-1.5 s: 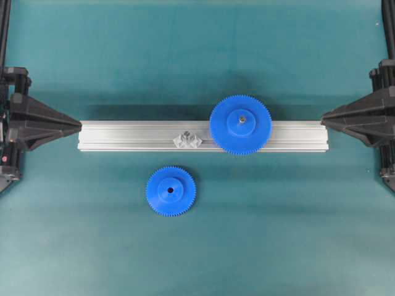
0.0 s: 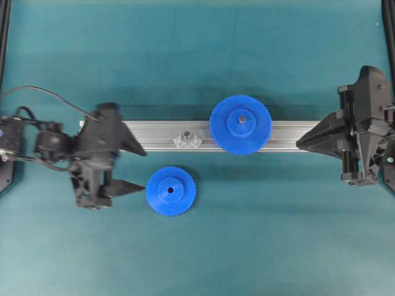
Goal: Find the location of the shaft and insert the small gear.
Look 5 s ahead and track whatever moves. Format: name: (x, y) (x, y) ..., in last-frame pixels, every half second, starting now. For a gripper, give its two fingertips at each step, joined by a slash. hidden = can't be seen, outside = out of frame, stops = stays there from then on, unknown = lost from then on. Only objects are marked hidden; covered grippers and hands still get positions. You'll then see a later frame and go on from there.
small blue gear: (171, 191) (171, 191) (171, 191) (171, 191) (171, 191) (173, 187) (184, 168) (194, 150) (189, 139) (184, 133) (185, 134)
robot's left gripper: (151, 149)/(146, 191) (176, 163)/(174, 202) (188, 169)/(186, 209) (185, 172)/(182, 211) (185, 173)/(183, 212) (184, 181)/(183, 209) (193, 175)/(191, 204) (213, 139)/(209, 170) (208, 120)/(204, 151) (202, 119)/(199, 148) (203, 118)/(200, 148)
robot's right gripper: (301, 142)/(301, 136) (302, 142)/(302, 136) (303, 142)/(303, 137) (306, 143)/(306, 137) (308, 143)/(308, 137) (308, 143)/(308, 137) (309, 142)/(310, 136) (312, 140)/(312, 134) (317, 138)/(317, 133) stops

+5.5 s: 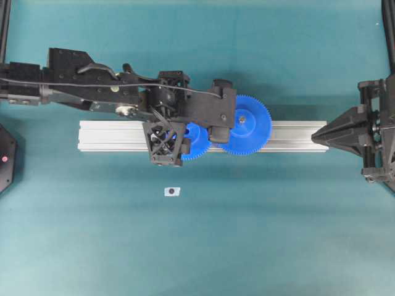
robot's left gripper: (205, 118)/(202, 148) (207, 116)/(204, 149) (207, 111)/(203, 145) (196, 106)/(194, 134) (199, 114)/(199, 131) (190, 117)/(190, 134) (178, 127)/(178, 143) (174, 139)/(173, 157) (161, 141)/(159, 160) (151, 136)/(149, 159) (141, 133)/(138, 159)

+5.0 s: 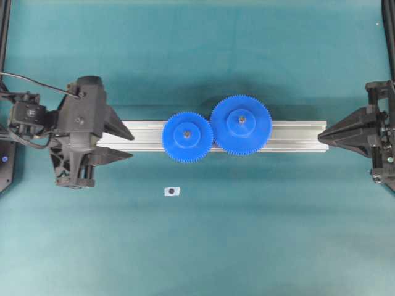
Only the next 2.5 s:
robot's left gripper: (141, 134)/(139, 159) (136, 133)/(134, 158) (135, 132)/(133, 158) stops

